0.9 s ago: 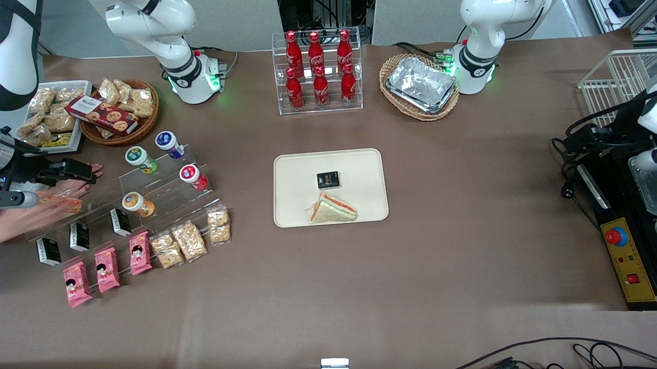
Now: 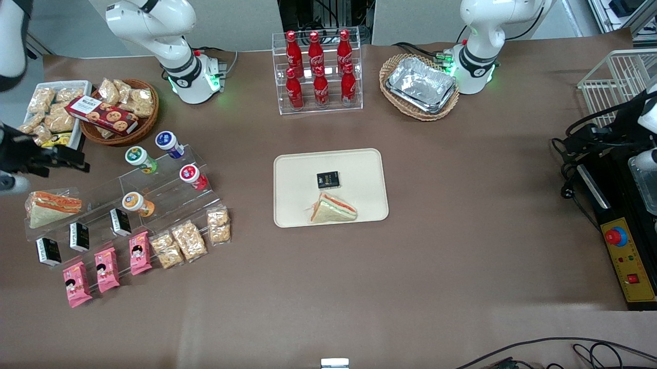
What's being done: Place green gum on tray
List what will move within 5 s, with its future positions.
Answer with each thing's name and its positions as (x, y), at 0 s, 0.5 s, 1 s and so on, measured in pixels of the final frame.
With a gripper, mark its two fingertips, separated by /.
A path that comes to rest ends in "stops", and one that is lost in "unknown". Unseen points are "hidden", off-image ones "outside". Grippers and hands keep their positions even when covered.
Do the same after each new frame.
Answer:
gripper: (52, 174)/(89, 170) (55, 132)/(90, 126) (66, 124)/(101, 118) (75, 124)/(111, 119) (79, 130)/(114, 125) (96, 144)/(129, 140) (112, 153)/(143, 149) (116, 156)/(146, 152) (119, 157)/(148, 153) (123, 159)/(150, 156) (130, 160)/(147, 158)

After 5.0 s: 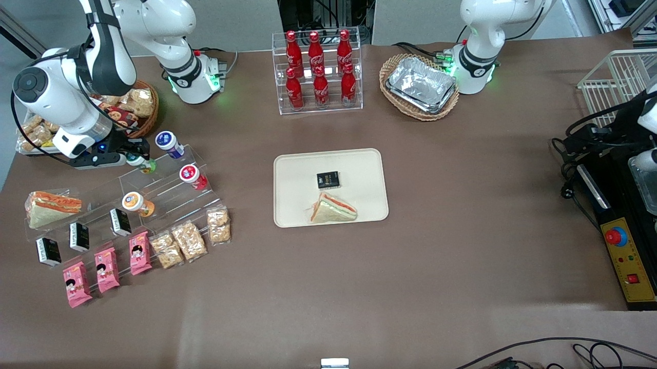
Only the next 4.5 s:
green gum bottle: (141, 159) (136, 158) (119, 138) (186, 132) (252, 147) (272, 157) (292, 166) stops
gripper: (130, 160)/(147, 158) (126, 160)/(144, 157) (97, 136)/(119, 132) (178, 122)/(199, 120) (251, 147)/(270, 145) (275, 161)/(292, 160) (281, 165)/(297, 164) (284, 166)/(300, 165) (270, 168)/(297, 167) (232, 140)/(265, 138)

